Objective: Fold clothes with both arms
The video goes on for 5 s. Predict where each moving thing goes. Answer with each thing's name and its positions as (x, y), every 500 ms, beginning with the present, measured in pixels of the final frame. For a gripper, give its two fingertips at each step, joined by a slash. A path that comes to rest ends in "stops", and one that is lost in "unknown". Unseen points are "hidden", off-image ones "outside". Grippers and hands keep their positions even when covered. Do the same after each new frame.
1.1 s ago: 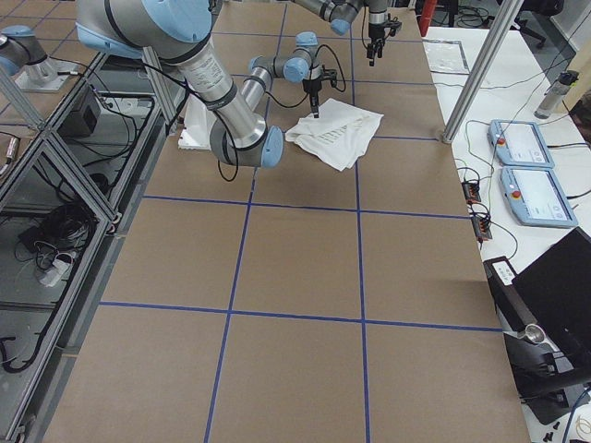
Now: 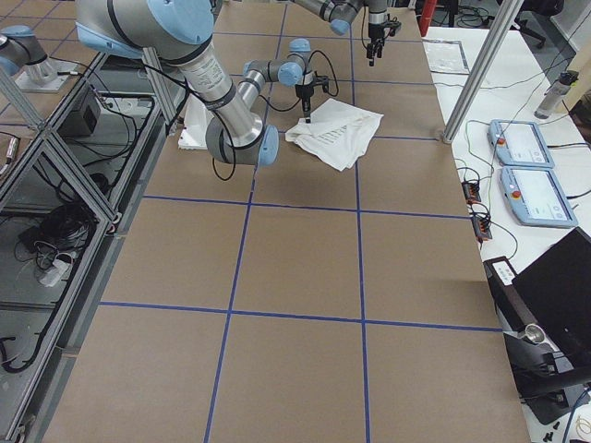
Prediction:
white cloth: (336, 133) (336, 133) (338, 135) (344, 142) (349, 149) stops
robot's left gripper: (378, 60)/(371, 67) (378, 60)/(370, 67) (377, 60)/(370, 68) (377, 60)/(370, 68) (378, 60)/(370, 67) (378, 59)/(370, 67) (379, 53)/(371, 61) (385, 24)/(376, 33) outside/(368, 2) outside outside
robot's right gripper: (308, 119)/(308, 123) (315, 118)/(315, 118) (342, 129)/(342, 129) (352, 154)/(352, 154) (362, 166)/(362, 166) (373, 161)/(376, 167) (384, 154)/(391, 169) (391, 182)/(403, 201) (361, 235)/(375, 260) (307, 275)/(313, 306) (296, 282)/(300, 314)

